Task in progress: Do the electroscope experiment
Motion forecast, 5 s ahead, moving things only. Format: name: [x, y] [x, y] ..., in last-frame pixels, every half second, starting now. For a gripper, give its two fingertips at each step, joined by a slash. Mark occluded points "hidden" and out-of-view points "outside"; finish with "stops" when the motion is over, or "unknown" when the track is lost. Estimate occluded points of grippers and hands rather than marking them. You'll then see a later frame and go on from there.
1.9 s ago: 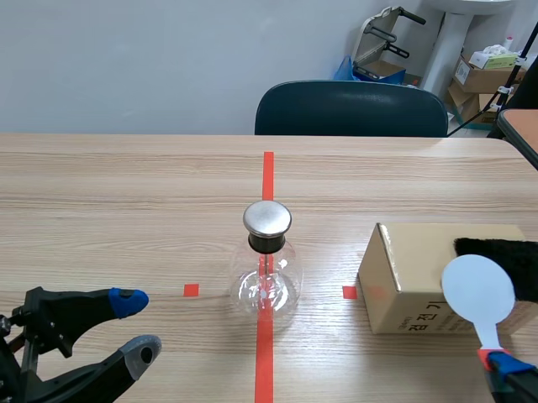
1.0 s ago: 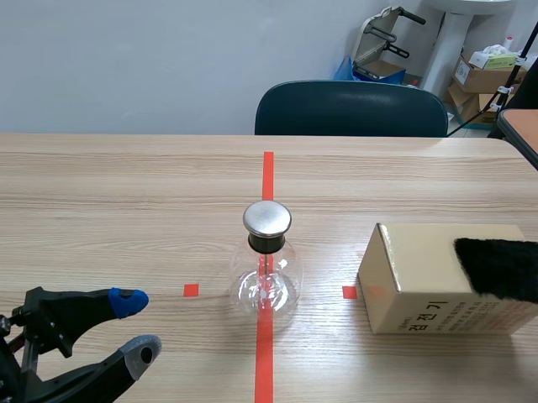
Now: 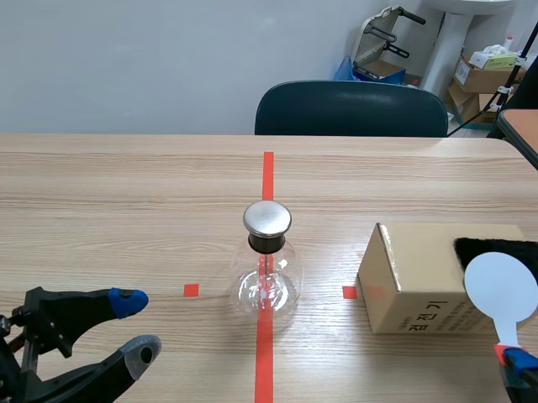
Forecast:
white round paddle with red handle: [502, 299] [520, 299] [536, 300] [525, 299] [512, 299] [512, 299] [512, 299] [512, 299] [512, 299] [515, 297] [519, 218]
robot's left gripper: [146, 304]/[155, 338] [146, 304]/[155, 338] [146, 304]/[155, 338] [146, 304]/[155, 338] [146, 304]/[155, 338] [146, 304]/[155, 338] [146, 304]/[155, 338] [146, 291]/[154, 310] [175, 274]/[176, 276] [192, 253]/[192, 253] [191, 256]/[191, 256]
robot's right gripper: [512, 367]/[513, 366] [502, 370]/[503, 369] [535, 366]/[536, 365] outside [519, 368]/[520, 367] [519, 368]/[520, 367] [520, 368]/[521, 366] [520, 368]/[521, 366] [520, 368]/[521, 366] [521, 367]/[522, 366] outside

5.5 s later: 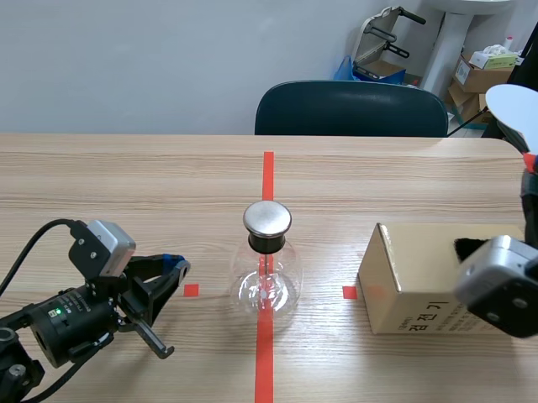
white round paddle with red handle: [524, 120] [445, 101] [386, 113] [371, 146] [356, 169] [355, 178] stops
robot's left gripper: [188, 264]/[188, 264] [212, 290]/[212, 290] stops
robot's right gripper: outside [445, 145]/[446, 143] [377, 168]/[377, 167] [363, 207]/[363, 206] [356, 211]/[356, 210] [356, 222]/[356, 221] stops

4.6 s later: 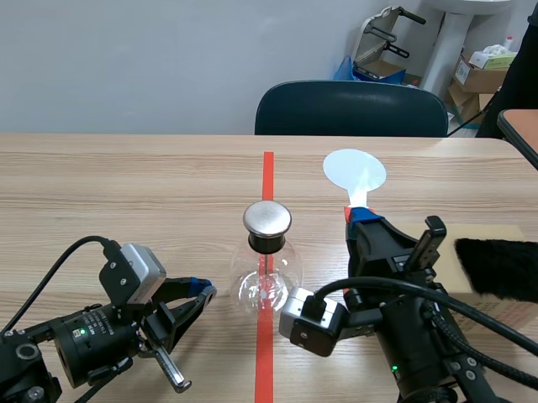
white round paddle with red handle: [355, 178] [356, 178] [356, 178] [356, 177] [356, 177] [356, 177] [348, 180] [310, 194] [272, 207] [273, 210] [335, 194]
robot's right gripper: [356, 222]/[356, 221] [356, 222]/[357, 221] [357, 221]/[357, 220] [357, 221]/[358, 220] [357, 221]/[358, 220] [357, 221]/[358, 220] [352, 222]/[353, 221] [295, 242]/[295, 241] [267, 262]/[267, 261] [287, 239]/[287, 238] [353, 227]/[353, 225]

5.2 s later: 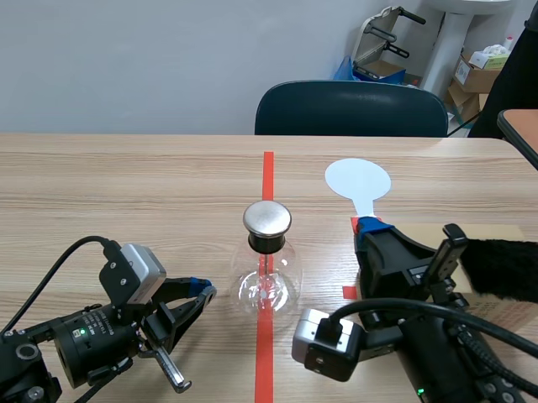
white round paddle with red handle: [360, 188] [317, 203] [274, 217] [285, 215] [333, 202] [381, 188] [390, 186] stops
robot's right gripper: [362, 233]/[363, 232] [320, 249]/[320, 248] [284, 274]/[284, 273] [298, 265]/[298, 264] [359, 236]/[359, 235] [390, 229]/[391, 228] stops

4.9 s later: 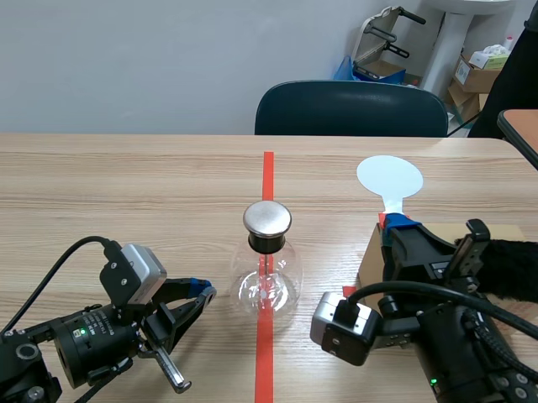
white round paddle with red handle: [390, 186] [390, 186] [375, 187] [340, 195] [302, 206] [287, 210] stops
robot's right gripper: [390, 229]/[391, 228] [390, 229]/[391, 228] [385, 230]/[385, 229] [329, 247]/[329, 246] [307, 260]/[307, 259] stops

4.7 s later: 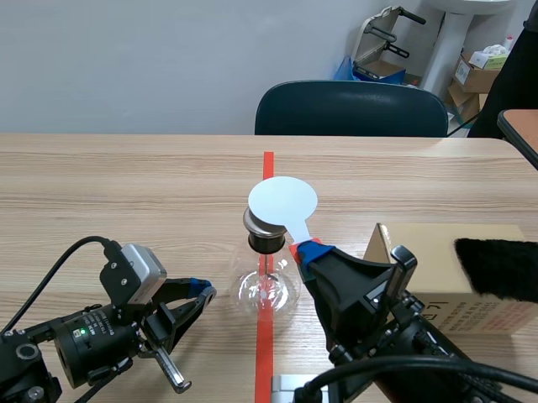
white round paddle with red handle: [287, 210] [287, 210] [287, 210] [287, 210] [287, 210] [287, 210] [366, 190] [395, 186] [351, 194] [283, 213] [275, 217]
robot's right gripper: [307, 259]/[307, 258] [307, 259]/[307, 258] [307, 259]/[307, 258] [307, 259]/[307, 258] [307, 259]/[307, 258] [307, 259]/[307, 258] [370, 233]/[370, 232] [413, 227]/[414, 226] [358, 236]/[359, 235] [302, 262]/[302, 261] [290, 271]/[290, 270]

